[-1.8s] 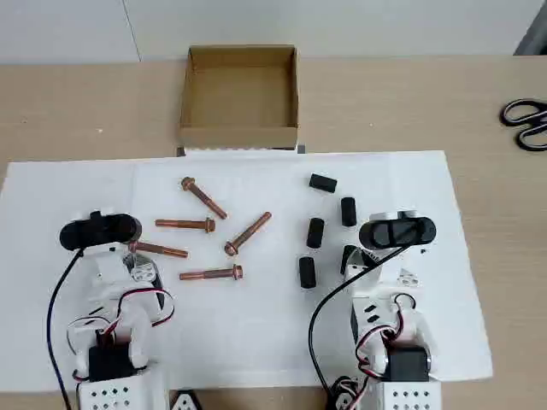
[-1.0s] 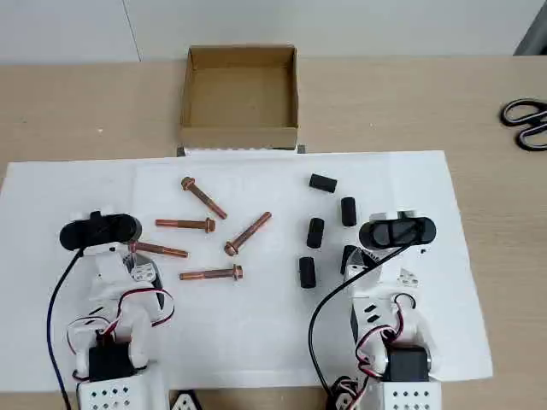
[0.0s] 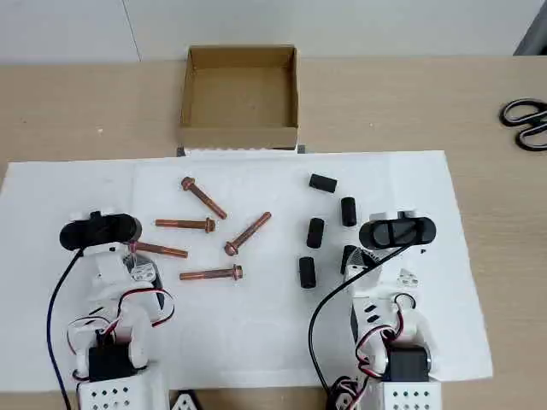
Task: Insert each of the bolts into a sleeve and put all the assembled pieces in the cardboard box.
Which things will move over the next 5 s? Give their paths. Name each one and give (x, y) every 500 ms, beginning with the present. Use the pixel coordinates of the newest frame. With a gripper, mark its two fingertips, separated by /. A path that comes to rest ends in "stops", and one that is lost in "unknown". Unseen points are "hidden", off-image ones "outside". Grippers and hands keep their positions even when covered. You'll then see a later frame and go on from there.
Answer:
left gripper: (128, 250)/(135, 250) (128, 250)/(135, 250) (130, 250)/(136, 250) (137, 250)/(144, 250) (159, 247)/(166, 247) (151, 233)/(159, 233) (144, 218)/(151, 218) (156, 244)/(163, 245) (155, 232)/(162, 233) (157, 234)/(165, 235) (159, 235)/(167, 236)
right gripper: (356, 250)/(362, 249) (356, 250)/(362, 249) (356, 250)/(362, 249) (355, 250)/(362, 249) (354, 246)/(362, 245) (369, 237)/(379, 238) (383, 227)/(395, 230) (369, 219)/(391, 221) (348, 218)/(371, 218) (340, 216)/(365, 214) (334, 214)/(359, 212)

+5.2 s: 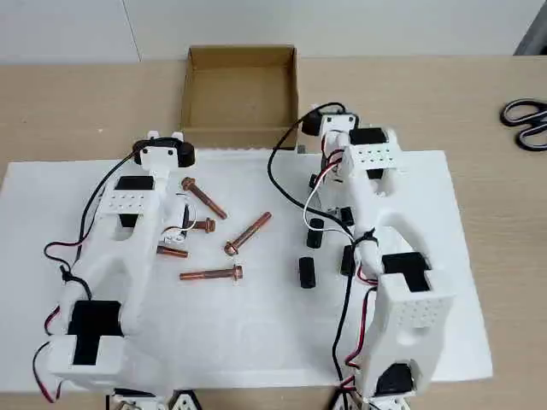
left gripper: (159, 235)/(167, 236) (159, 235)/(167, 236) (171, 230)/(179, 231) (176, 191)/(190, 187) (177, 202)/(196, 191) (189, 196)/(207, 183) (186, 194)/(207, 180) (184, 194)/(207, 179) (187, 201)/(210, 185) (190, 203)/(212, 187) (197, 197)/(206, 190)
right gripper: (334, 214)/(358, 211) (340, 213)/(356, 211) (346, 215)/(362, 214) (383, 224)/(400, 227) (394, 251)/(412, 255) (393, 262)/(411, 265) (393, 262)/(411, 265) (393, 262)/(411, 266) (391, 266)/(409, 269) (389, 270)/(407, 273) (388, 272)/(406, 275)

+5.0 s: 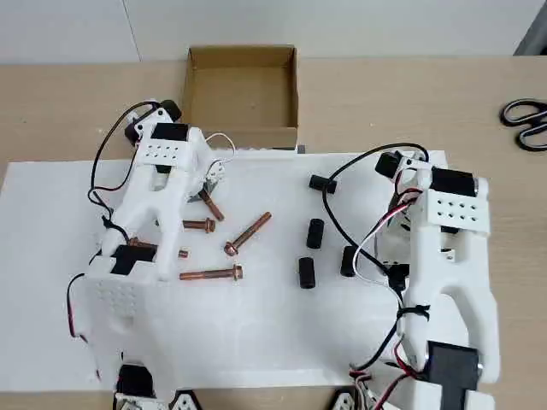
copper bolt: (205, 197) (191, 173) (213, 143) (205, 176) (205, 196) (226, 217) (242, 228) (246, 230) (253, 243) (261, 258) (271, 266)
left gripper: (197, 197)/(206, 190) (182, 173)/(191, 167) (204, 130)/(215, 127) (197, 170)/(209, 169) (197, 189)/(210, 186) (216, 210)/(231, 205) (231, 219)/(248, 215) (234, 221)/(250, 217) (242, 232)/(258, 230) (251, 246)/(268, 246) (250, 247)/(273, 256)
right gripper: (388, 272)/(406, 275) (394, 255)/(412, 259) (418, 243)/(437, 246) (389, 253)/(408, 252) (325, 261)/(342, 252) (278, 272)/(295, 259) (263, 266)/(284, 255) (259, 266)/(282, 256) (260, 270)/(282, 259) (262, 273)/(283, 261) (263, 274)/(284, 262)

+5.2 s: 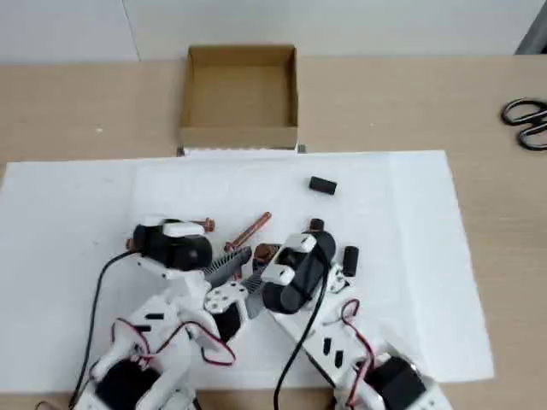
black sleeve: hidden hidden hidden (343, 223) (331, 151) (302, 64) hidden hidden hidden (264, 107) hidden
copper bolt: (275, 270) (279, 271) hidden (344, 223) (332, 153) (303, 66) (271, 72) hidden hidden (264, 106) (264, 106)
left gripper: (250, 248)/(275, 261) (221, 227)/(260, 237) (181, 230)/(196, 230) (178, 232)/(186, 231) stops
right gripper: (263, 274)/(284, 262) (259, 274)/(281, 262) (297, 247)/(317, 238) (324, 221)/(346, 217) (318, 150)/(340, 146) (291, 67)/(311, 63) (262, 74)/(279, 70) (255, 82)/(277, 77) (264, 90)/(288, 85) (295, 131)/(317, 127) (309, 162)/(325, 151)

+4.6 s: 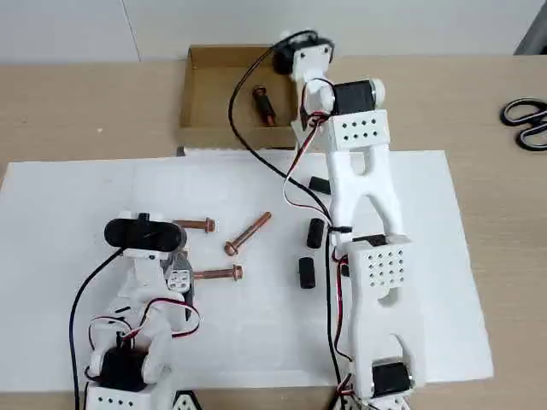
black sleeve: (323, 184) (323, 184) (323, 184) hidden hidden hidden hidden (347, 182) (384, 220) (426, 266) (438, 280)
left gripper: (174, 232)/(183, 231) (174, 232)/(183, 231) (174, 232)/(183, 231) (172, 231)/(180, 231) (169, 231)/(177, 230) (168, 231)/(177, 230) (168, 231)/(176, 230) (168, 231)/(176, 230) (157, 229)/(166, 228) (148, 211)/(159, 211) (152, 203)/(163, 208)
right gripper: (302, 140)/(324, 137) (310, 167)/(326, 155) (315, 185)/(327, 167) (316, 192)/(326, 171) (318, 196)/(326, 176) (320, 196)/(327, 179) (325, 193)/(334, 180) (335, 185)/(349, 176) (377, 217)/(393, 219) (418, 260)/(435, 268) (430, 274)/(446, 282)

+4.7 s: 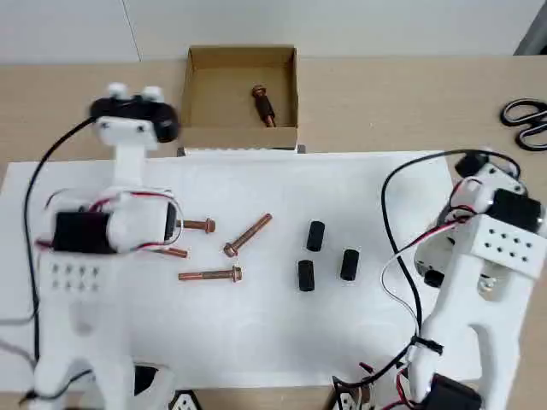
black sleeve: (437, 279) (438, 280) (440, 281) (441, 282) (441, 282) (441, 282) hidden (401, 236) (356, 253) (307, 277) (274, 285)
copper bolt: (185, 225) (185, 225) (185, 225) (185, 225) (185, 225) (185, 225) hidden (209, 142) (198, 181) (218, 209) (241, 233)
left gripper: (146, 200)/(159, 201) (156, 206)/(165, 213) (167, 211)/(171, 226) (177, 217)/(177, 238) (189, 216)/(189, 232) (195, 207)/(196, 217) (202, 177)/(205, 187) (205, 135)/(216, 140) (190, 163)/(206, 162) (203, 194)/(221, 188) (225, 219)/(243, 213)
right gripper: (429, 273)/(445, 281) (430, 274)/(447, 282) (432, 275)/(448, 283) (433, 276)/(450, 284) (433, 276)/(450, 284) (430, 268)/(447, 276) (423, 249)/(441, 256) (395, 243)/(416, 245) (344, 260)/(366, 254) (296, 284)/(316, 272) (264, 293)/(284, 279)

